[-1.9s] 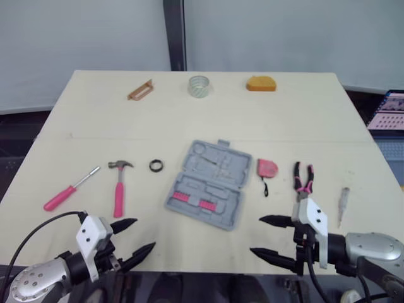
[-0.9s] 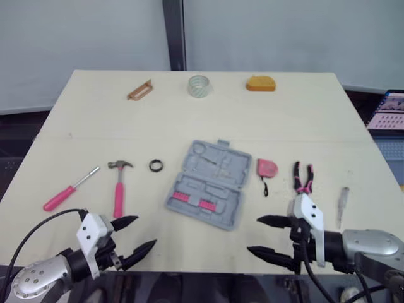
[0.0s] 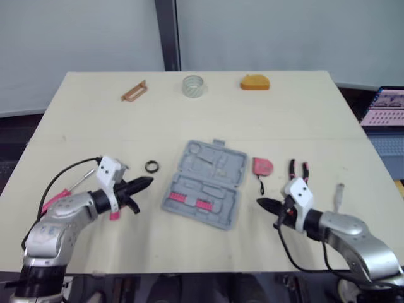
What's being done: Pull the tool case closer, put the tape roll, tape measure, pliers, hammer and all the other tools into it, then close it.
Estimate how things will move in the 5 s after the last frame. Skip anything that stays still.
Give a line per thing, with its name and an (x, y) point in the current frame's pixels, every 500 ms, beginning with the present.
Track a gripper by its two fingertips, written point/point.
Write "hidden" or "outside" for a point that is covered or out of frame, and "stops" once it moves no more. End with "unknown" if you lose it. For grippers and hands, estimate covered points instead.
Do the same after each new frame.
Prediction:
gray plastic tool case: (205, 184) (205, 184) (203, 184) (203, 186) (205, 192) (206, 206) (207, 219) (207, 225) (207, 229) (211, 235) (211, 238)
left gripper: (153, 177)/(154, 179) (161, 166)/(162, 168) (174, 170)/(175, 172) (177, 172)/(178, 174) (179, 179)/(180, 180) (178, 195)/(179, 196) (176, 210)/(176, 212) (175, 217)/(176, 219) (174, 221)/(175, 222) (176, 229)/(177, 230) (177, 231)/(177, 232)
right gripper: (257, 199)/(256, 201) (244, 190)/(243, 191) (241, 187)/(241, 188) (238, 187)/(237, 188) (237, 192)/(236, 193) (238, 204)/(238, 205) (238, 213)/(237, 214) (238, 217)/(237, 219) (238, 221)/(237, 223) (241, 226)/(240, 227) (242, 228)/(241, 229)

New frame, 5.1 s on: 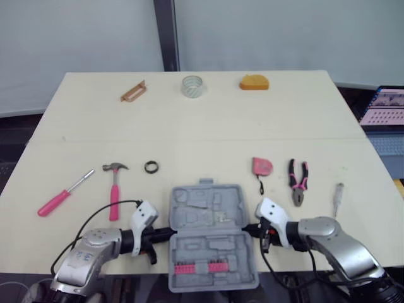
left gripper: (177, 231)/(177, 232) (177, 229)/(177, 230) (158, 222)/(158, 223) (121, 234)/(121, 235) (119, 235)/(119, 237) (116, 225)/(131, 249) (122, 200)/(138, 219) (133, 173)/(145, 194) (154, 166)/(158, 186) (158, 166)/(159, 181) (157, 168)/(156, 177)
right gripper: (242, 229)/(241, 230) (242, 229)/(242, 230) (259, 229)/(259, 230) (276, 235)/(275, 237) (275, 236)/(274, 237) (276, 219)/(267, 247) (266, 192)/(254, 223) (265, 193)/(253, 224) (266, 195)/(254, 224) (266, 197)/(255, 226) (267, 198)/(255, 228)

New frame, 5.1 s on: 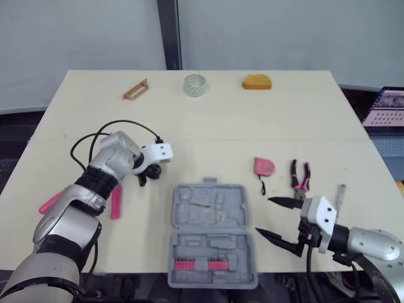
black tape roll: (153, 170) (146, 172) (162, 167) (172, 180) (181, 191) stops
left gripper: (157, 168)/(156, 177) (150, 169)/(149, 177) (165, 168)/(164, 175) (175, 181)/(174, 188) (183, 191)/(181, 199) (184, 192)/(182, 200) (186, 191)/(182, 200) (188, 186)/(186, 197) (190, 183)/(191, 194) stops
right gripper: (267, 199)/(255, 228) (272, 199)/(259, 228) (274, 206)/(263, 238) (271, 210)/(259, 241) (268, 213)/(256, 244) (270, 217)/(258, 249) (274, 220)/(261, 251) (275, 218)/(261, 250) stops

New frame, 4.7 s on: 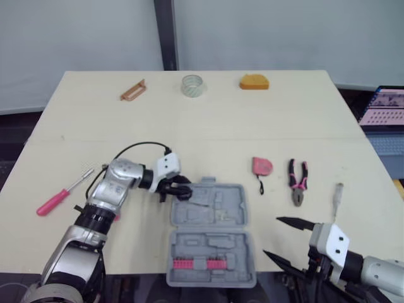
left gripper: (191, 182)/(192, 192) (190, 185)/(190, 195) (184, 190)/(184, 201) (159, 200)/(163, 218) (135, 230)/(143, 256) (137, 224)/(147, 252) (159, 201)/(168, 232) (167, 193)/(177, 223) (165, 191)/(176, 221) (162, 191)/(172, 220) (160, 191)/(171, 220)
right gripper: (276, 218)/(263, 250) (275, 215)/(261, 246) (275, 213)/(260, 244) (275, 218)/(261, 248) (273, 225)/(260, 254) (273, 226)/(261, 255) (282, 202)/(267, 213) (275, 183)/(261, 186) (268, 182)/(252, 184) (264, 180)/(249, 180) (261, 180)/(255, 180)

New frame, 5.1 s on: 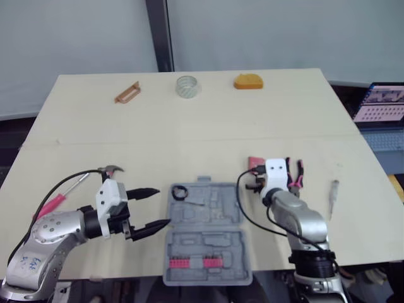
pink tape measure: (258, 167) (270, 198) (272, 221) (272, 229) (272, 232) (272, 232) (273, 233) (274, 233) (275, 234) (275, 234) (266, 196)
left gripper: (160, 191)/(171, 220) (163, 194)/(172, 225) (165, 207)/(169, 241) (167, 208)/(169, 244) (167, 207)/(170, 243) (171, 208)/(174, 243) (175, 208)/(177, 247) (175, 209)/(177, 249) (173, 210)/(175, 249) (173, 209)/(175, 249) (165, 198)/(169, 233)
right gripper: (260, 180)/(256, 180) (278, 214)/(274, 215) (275, 239)/(270, 240) (274, 242)/(263, 250) (274, 239)/(255, 255) (295, 236)/(273, 258) (292, 220)/(283, 249) (277, 218)/(279, 249) (270, 219)/(271, 249) (271, 222)/(270, 246) (266, 185)/(263, 207)

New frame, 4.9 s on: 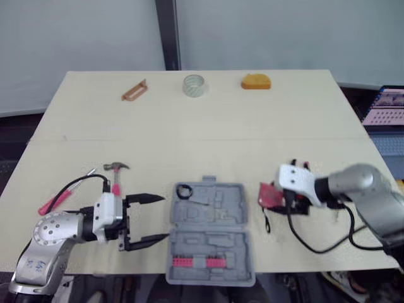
pink tape measure: (271, 196) (247, 194) (236, 194) (232, 193) (230, 194) stops
left gripper: (166, 199)/(170, 234) (159, 195)/(164, 228) (157, 196)/(162, 229) (157, 199)/(162, 232) (156, 201)/(161, 234) (156, 203)/(160, 236) (156, 205)/(161, 238) (157, 202)/(161, 235) (156, 201)/(161, 235) (154, 201)/(158, 235) (153, 201)/(157, 236)
right gripper: (270, 185)/(268, 208) (248, 184)/(245, 204) (237, 184)/(235, 203) (233, 183)/(231, 203) (230, 182)/(229, 204) (228, 180)/(227, 206) (232, 178)/(231, 201) (231, 179)/(229, 195) (227, 182)/(225, 196) (227, 184)/(224, 197) (227, 186)/(223, 199)

